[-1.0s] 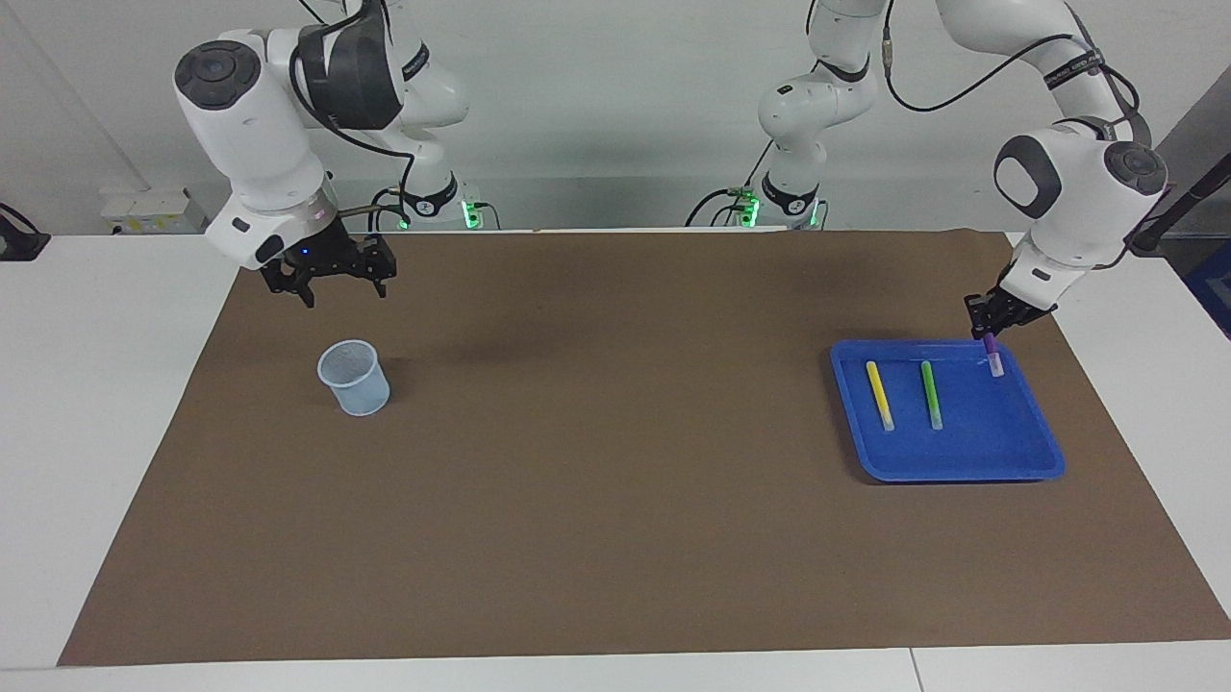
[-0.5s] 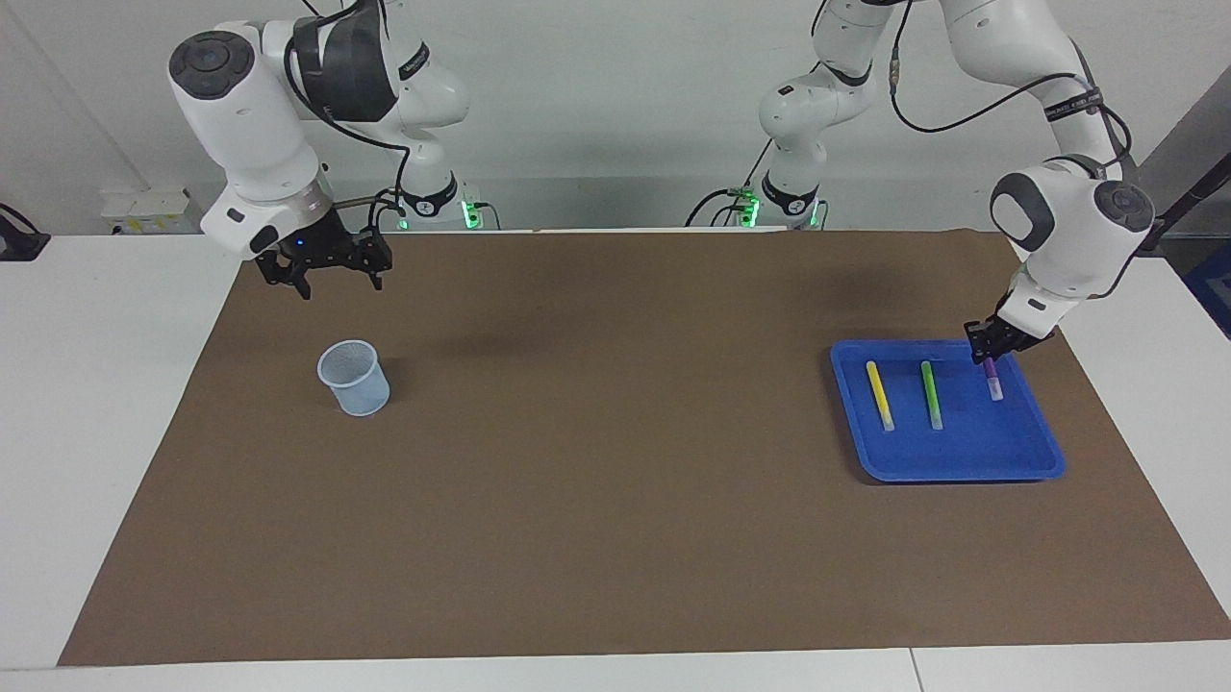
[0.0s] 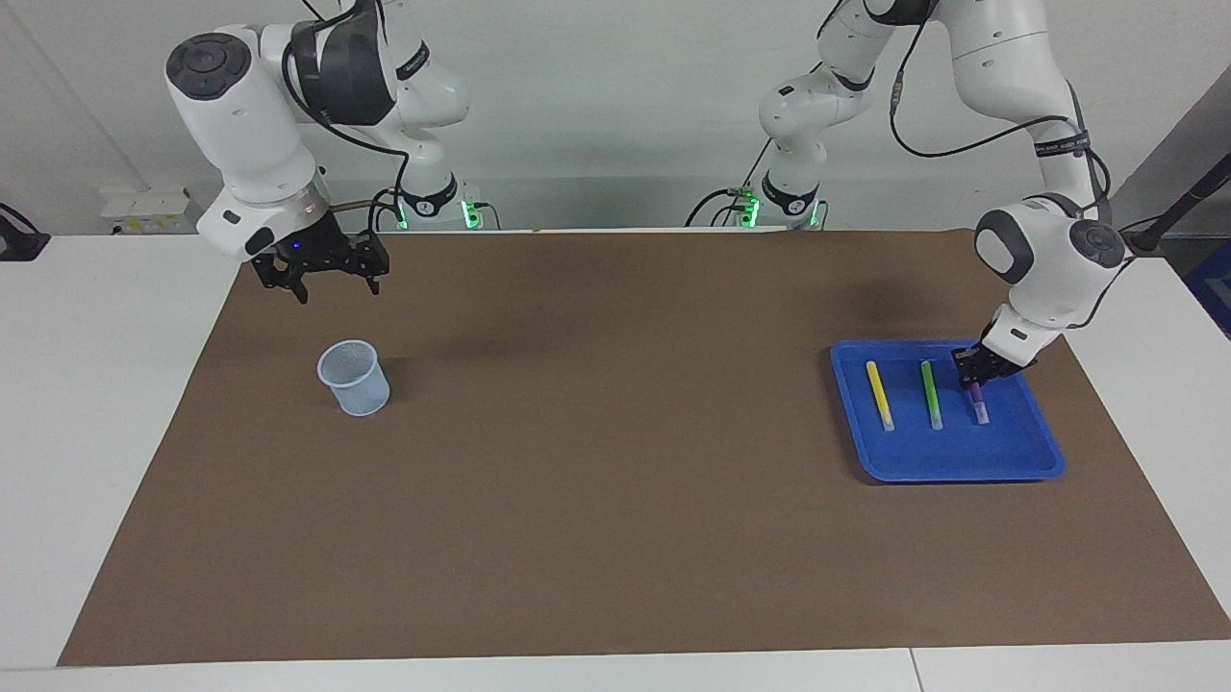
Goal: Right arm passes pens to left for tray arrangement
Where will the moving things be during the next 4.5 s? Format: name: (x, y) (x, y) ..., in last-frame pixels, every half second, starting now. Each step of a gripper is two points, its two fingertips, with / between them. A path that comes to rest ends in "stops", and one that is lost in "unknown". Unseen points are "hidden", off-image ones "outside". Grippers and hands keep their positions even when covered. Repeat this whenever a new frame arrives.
robot's left gripper: (965, 386)/(975, 386) (962, 390)/(977, 389) (952, 382)/(1001, 380) (970, 374)/(1024, 370) (961, 362)/(1018, 357) (934, 350)/(992, 342) (939, 315)/(999, 306) (941, 263)/(1004, 254) (932, 259)/(992, 252) (928, 259)/(988, 252)
robot's right gripper: (307, 298)/(374, 290) (295, 298)/(361, 292) (296, 297)/(363, 290) (292, 268)/(362, 260) (283, 260)/(354, 253) stops

